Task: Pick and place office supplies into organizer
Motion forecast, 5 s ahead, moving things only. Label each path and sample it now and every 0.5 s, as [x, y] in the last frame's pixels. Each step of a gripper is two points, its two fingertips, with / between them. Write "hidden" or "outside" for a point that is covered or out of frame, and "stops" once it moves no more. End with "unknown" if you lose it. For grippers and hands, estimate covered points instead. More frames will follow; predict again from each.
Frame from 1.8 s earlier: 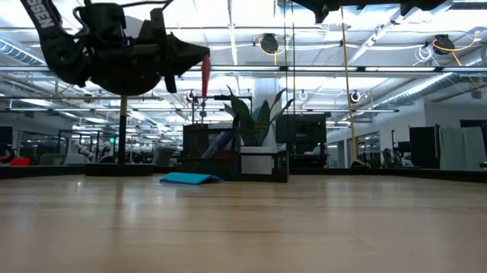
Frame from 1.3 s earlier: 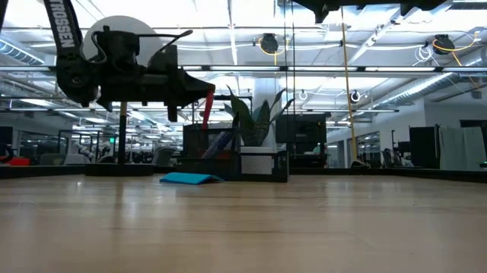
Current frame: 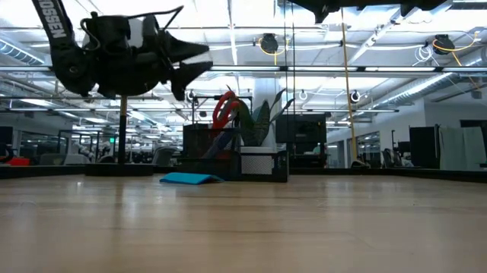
robot's left gripper: [214, 66]/[210, 51] [203, 41]/[195, 25] [189, 42]/[181, 27] [162, 32]/[148, 17] [119, 35]/[93, 13] [9, 90]/outside outside outside outside outside outside

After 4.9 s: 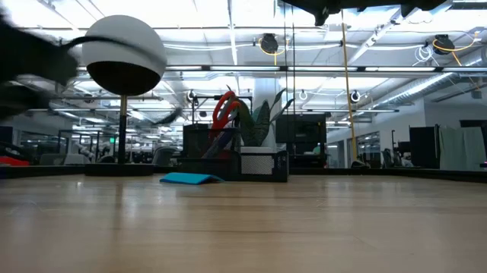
small blue block: [1, 174] [111, 132] [180, 118] [202, 122] [205, 127] [205, 131] [205, 131] [205, 130] [205, 130] hidden hidden
robot's left gripper: outside [115, 125]/[114, 125] [190, 121]/[189, 121] [208, 125]/[208, 125] [206, 130]/[206, 130] [206, 134]/[206, 135] [204, 134]/[206, 135] [205, 134]/[207, 135] [205, 133]/[207, 135] [208, 132]/[211, 133] [196, 132]/[196, 133]

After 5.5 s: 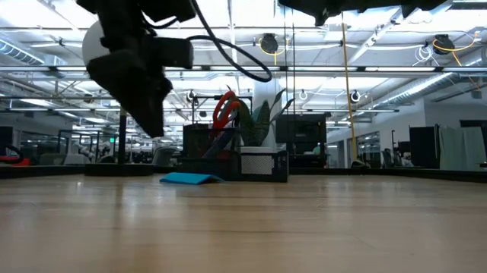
robot's left gripper: [165, 134]/[160, 135] [96, 137]/[80, 133] [23, 133]/[10, 127] outside outside outside outside outside outside outside outside

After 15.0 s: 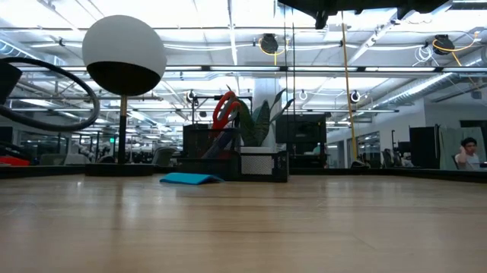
robot's left gripper: outside outside [98, 164]/[100, 163] [174, 149]/[176, 148] [209, 138]/[212, 137] [211, 138]/[214, 138] [208, 140]/[211, 140] [209, 141]/[213, 141] [207, 140]/[215, 139] [200, 114]/[205, 112] [189, 118]/[193, 116]

